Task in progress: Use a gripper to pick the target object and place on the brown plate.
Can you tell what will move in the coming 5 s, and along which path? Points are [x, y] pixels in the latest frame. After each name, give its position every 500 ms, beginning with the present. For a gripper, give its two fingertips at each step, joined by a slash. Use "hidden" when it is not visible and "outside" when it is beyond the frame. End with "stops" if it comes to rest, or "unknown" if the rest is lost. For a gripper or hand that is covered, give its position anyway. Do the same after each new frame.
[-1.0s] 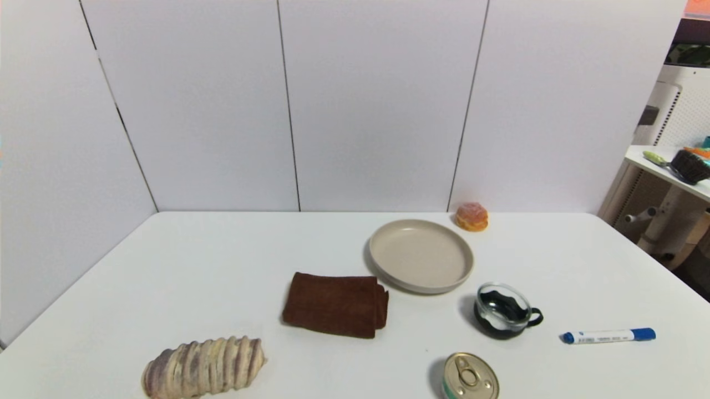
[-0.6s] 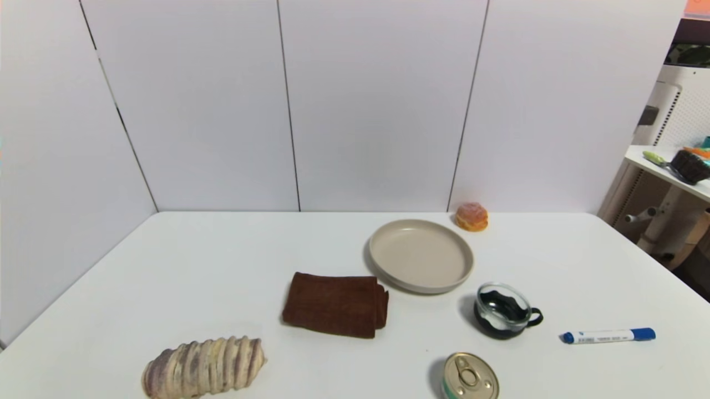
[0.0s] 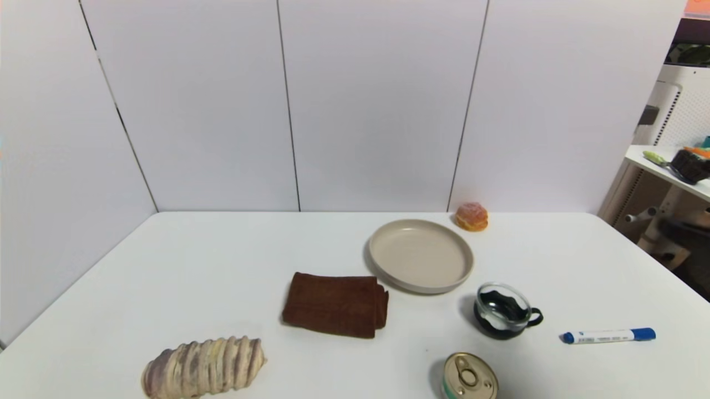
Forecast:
brown folded cloth: [336, 305] [336, 305] [336, 305] [336, 305] [336, 305] [339, 303] [347, 279] [394, 210] [429, 224] [421, 254] [419, 260]
robot's right gripper: [653, 234]/[698, 177] [377, 254]/[411, 197] [314, 308]/[343, 254] [313, 325]/[339, 275] [319, 325]/[343, 281] [334, 311]/[341, 299] [343, 278]/[345, 274] [390, 202]/[393, 199] [424, 217]/[427, 214] [421, 234]/[438, 218] [462, 236]/[492, 210]

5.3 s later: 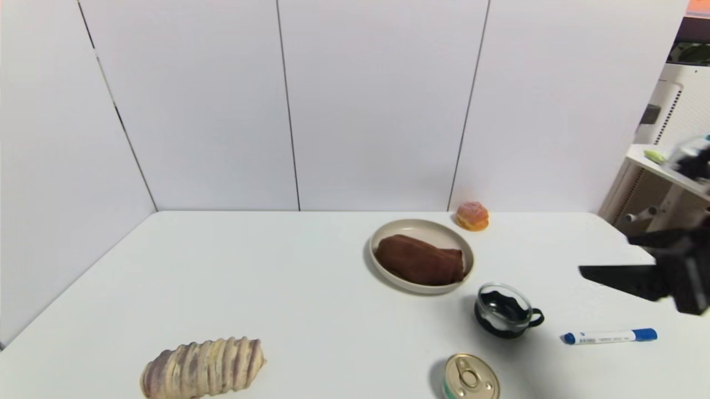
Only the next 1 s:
robot's right gripper: [586, 275]/[634, 245] outside outside

